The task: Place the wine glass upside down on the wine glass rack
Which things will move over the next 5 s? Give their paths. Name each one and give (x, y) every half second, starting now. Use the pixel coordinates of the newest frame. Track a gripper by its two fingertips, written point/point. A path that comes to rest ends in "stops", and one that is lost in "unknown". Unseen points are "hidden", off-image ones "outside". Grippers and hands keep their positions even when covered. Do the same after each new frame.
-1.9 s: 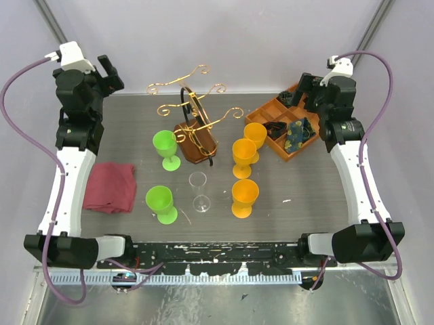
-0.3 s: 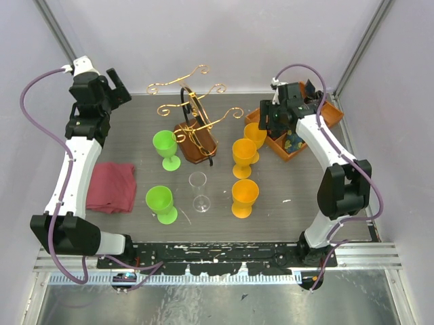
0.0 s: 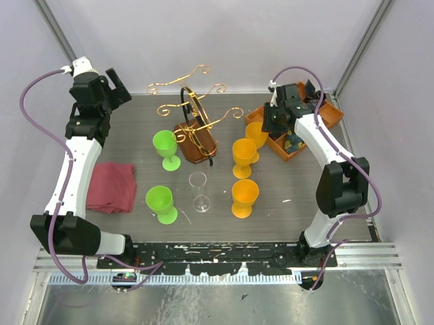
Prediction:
orange wine glass: (256, 139) (264, 106) (264, 60) (231, 66) (197, 72) (165, 78) (160, 81) (156, 79) (143, 92) (126, 115) (139, 117)
robot's left gripper: (100, 99)/(123, 88) (107, 94)/(129, 81) (116, 81)/(134, 67) (131, 82)/(143, 66) (145, 83)/(148, 63) (149, 82)/(148, 64) (149, 75)/(148, 69) (153, 70)/(153, 70) (126, 58)/(126, 58) (119, 98)/(119, 98) (134, 106)/(134, 106)
robot's right gripper: (263, 130)/(268, 130) (278, 97)/(278, 97) (282, 56)/(283, 56) (218, 61)/(218, 61) (196, 65)/(196, 65) (183, 71)/(183, 71) (176, 75)/(176, 75) (170, 84)/(179, 77) (180, 93)/(204, 76) (202, 88)/(229, 73) (210, 95)/(238, 79)

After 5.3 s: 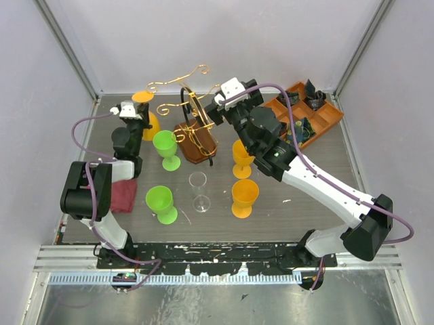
orange wine glass: (147, 118) (152, 116) (153, 118) (154, 120) (154, 118) (158, 113) (162, 108) (163, 106) (159, 105) stops
robot's left gripper: (144, 102)/(144, 102) (150, 101)/(150, 101) (155, 108)/(155, 108) (155, 106)/(155, 106) (150, 103)/(150, 103) (155, 95)/(155, 95) (159, 93)/(159, 93) (160, 90)/(160, 90) (153, 87)/(153, 87) (151, 93)/(151, 93) (155, 93)/(157, 93)
robot's right gripper: (214, 99)/(241, 83) (214, 99)/(241, 83) (211, 101)/(236, 84) (210, 101)/(235, 84) (207, 103)/(231, 87) stops

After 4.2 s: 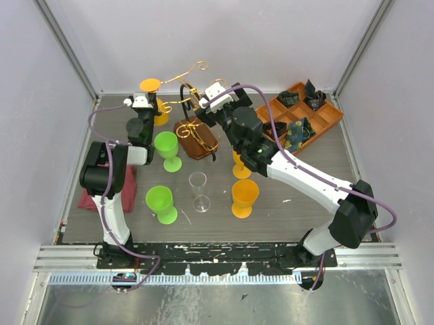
green wine glass: (167, 150) (167, 150) (167, 150) (167, 150) (167, 150) (167, 150) (167, 150) (167, 150) (167, 150) (166, 149) (159, 146)
robot's left gripper: (151, 90)/(151, 90) (154, 93)/(154, 93) (151, 93)/(163, 94) (145, 103)/(164, 104) (135, 110)/(157, 111) (116, 117)/(139, 114) (105, 113)/(132, 108) (125, 127)/(149, 124) (138, 130)/(157, 130) (151, 136)/(157, 136) (147, 136)/(147, 136)
robot's right gripper: (208, 103)/(232, 87) (207, 103)/(231, 87) (207, 104)/(231, 87) (207, 105)/(231, 89) (206, 105)/(230, 90) (207, 106)/(233, 93) (245, 102)/(273, 99) (242, 108)/(269, 104) stops

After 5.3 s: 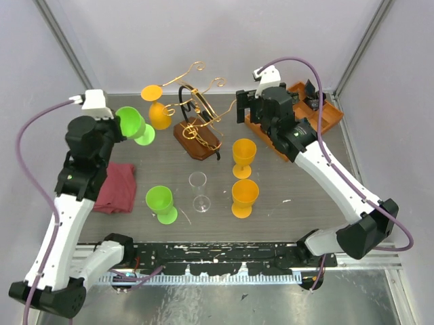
green wine glass: (134, 125) (130, 104) (158, 79) (170, 80) (182, 81) (188, 83) (192, 83) (192, 84) (220, 73) (260, 89) (267, 110)
robot's left gripper: (117, 117)/(117, 117) (110, 95)/(110, 95) (135, 71)/(135, 71) (160, 77)/(160, 77) (160, 80)/(160, 80) (164, 83)/(164, 83) (171, 84)/(171, 84) (173, 85)/(179, 87) (167, 106)/(184, 115) (148, 109)/(171, 117) (144, 108)/(168, 115)
robot's right gripper: (240, 106)/(266, 101) (223, 88)/(248, 86) (205, 73)/(221, 78) (196, 71)/(203, 81) (197, 64)/(201, 75) (191, 65)/(192, 78) (189, 66)/(189, 73) (194, 61)/(194, 62) (217, 46)/(218, 46) (266, 71)/(269, 71) (267, 103)/(270, 101)

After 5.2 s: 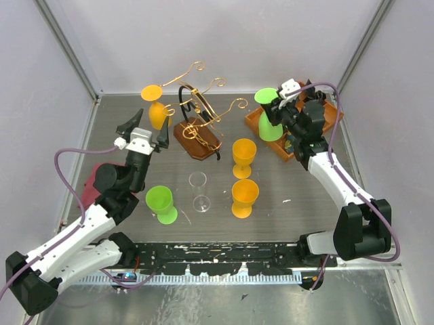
green wine glass: (269, 117) (265, 123) (258, 129) (258, 126) (259, 124) (256, 122) (248, 123) (241, 123) (240, 117) (239, 111) (240, 107)
robot's left gripper: (144, 109)/(167, 116) (151, 104)/(175, 114) (157, 107)/(181, 118) (157, 107)/(180, 118) (158, 107)/(181, 118) (158, 107)/(182, 118) (158, 107)/(181, 118) (159, 108)/(182, 119) (158, 105)/(182, 116) (156, 105)/(180, 116) (154, 104)/(178, 115)
robot's right gripper: (263, 102)/(265, 101) (256, 110)/(258, 109) (251, 117)/(253, 115) (253, 117)/(254, 115) (254, 115)/(256, 113) (246, 111)/(248, 109) (238, 113)/(239, 111) (234, 112)/(236, 110) (234, 105)/(236, 103) (234, 99)/(237, 97) (236, 96)/(241, 93)

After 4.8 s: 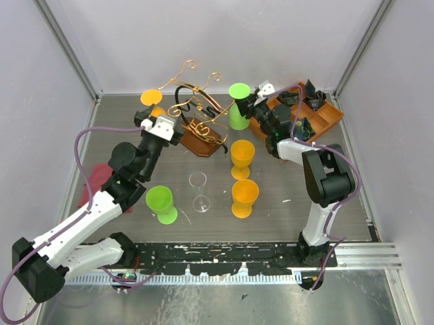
green wine glass: (239, 108) (243, 105) (248, 107) (250, 111) (247, 113) stops
robot's left gripper: (155, 105)/(179, 115) (153, 104)/(178, 115) (152, 104)/(177, 114) (152, 104)/(176, 114) (151, 104)/(176, 114) (150, 104)/(175, 113) (150, 105)/(175, 115) (145, 107)/(172, 116) (145, 102)/(174, 112) (142, 104)/(171, 113) (156, 111)/(183, 120)
robot's right gripper: (235, 97)/(240, 94) (239, 94)/(245, 91) (243, 98)/(248, 95) (246, 98)/(249, 97) (244, 103)/(247, 102) (238, 103)/(242, 101) (237, 109)/(249, 101) (249, 107)/(263, 99) (256, 83)/(282, 70) (258, 97)/(281, 89) (253, 132)/(272, 128)

